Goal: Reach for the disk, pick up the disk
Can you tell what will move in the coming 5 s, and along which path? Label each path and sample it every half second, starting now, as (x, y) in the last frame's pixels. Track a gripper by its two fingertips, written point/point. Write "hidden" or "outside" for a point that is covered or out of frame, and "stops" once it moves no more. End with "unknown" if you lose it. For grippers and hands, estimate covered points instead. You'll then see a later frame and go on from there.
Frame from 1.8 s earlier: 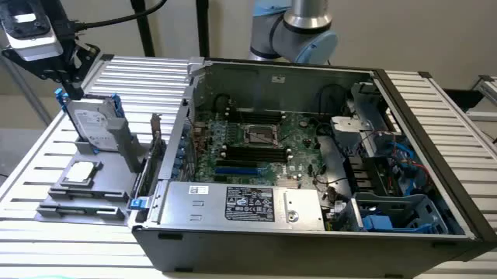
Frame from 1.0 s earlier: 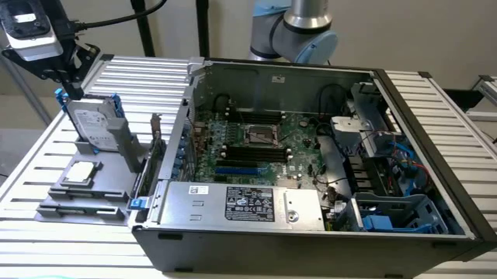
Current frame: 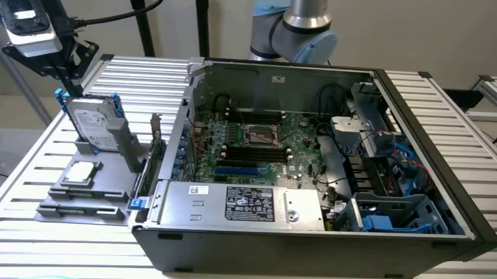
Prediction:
black two-finger gripper: (75, 96)/(79, 95) (70, 89)/(75, 88) (65, 85)/(70, 84) (59, 83)/(64, 81) stops

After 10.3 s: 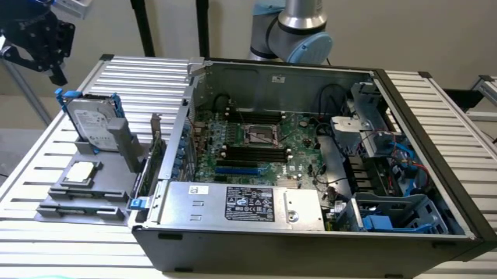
black two-finger gripper: (61, 85)/(64, 83) (62, 85)/(65, 83) (62, 86)/(66, 83) (63, 86)/(67, 84) (63, 85)/(67, 83) (64, 85)/(68, 82) (59, 87)/(72, 78) (57, 91)/(75, 76) (57, 95)/(77, 77) (60, 99)/(79, 81) (62, 103)/(80, 84)

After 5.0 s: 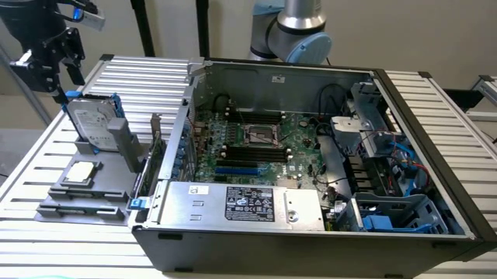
black two-finger gripper: (62, 103)/(80, 84) (65, 108)/(82, 89) (67, 111)/(83, 92) (68, 113)/(84, 95) (69, 115)/(85, 97) (70, 117)/(85, 98) (71, 118)/(85, 100) (74, 117)/(83, 103) stops

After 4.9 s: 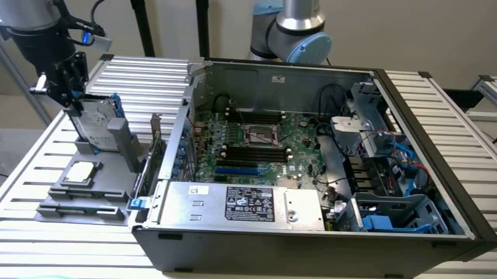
hard disk in blue caddy: (96, 122) (96, 122) (96, 122) (96, 122) (96, 122) (97, 122) (97, 122) (96, 121) (93, 114) (90, 105) (88, 95)
black two-finger gripper: (76, 116)/(82, 105) (76, 117)/(81, 106) (75, 117)/(81, 106) (75, 117)/(81, 107) (75, 118)/(81, 107) (76, 117)/(81, 107) (76, 116)/(80, 106) (75, 115)/(80, 105) (70, 108)/(75, 96) (65, 98)/(70, 86) (61, 88)/(67, 76)

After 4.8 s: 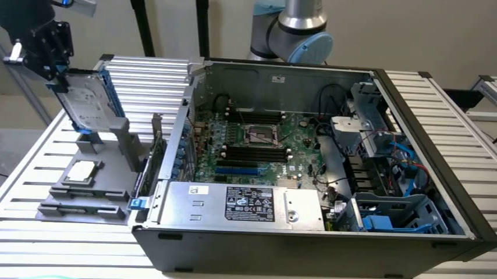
hard disk in blue caddy: (88, 99) (88, 90) (88, 80) (89, 71) (96, 61) (103, 52) (112, 45) (121, 38) (131, 34) (145, 36) (158, 39)
black two-finger gripper: (61, 92)/(68, 80) (60, 81)/(66, 69) (60, 71)/(65, 58) (60, 60)/(66, 47) (67, 48)/(72, 36) (73, 37)/(78, 25) (82, 28)/(86, 16) (91, 20)/(95, 9) (101, 14)/(104, 3) (115, 18)/(118, 6) (130, 22)/(133, 9)

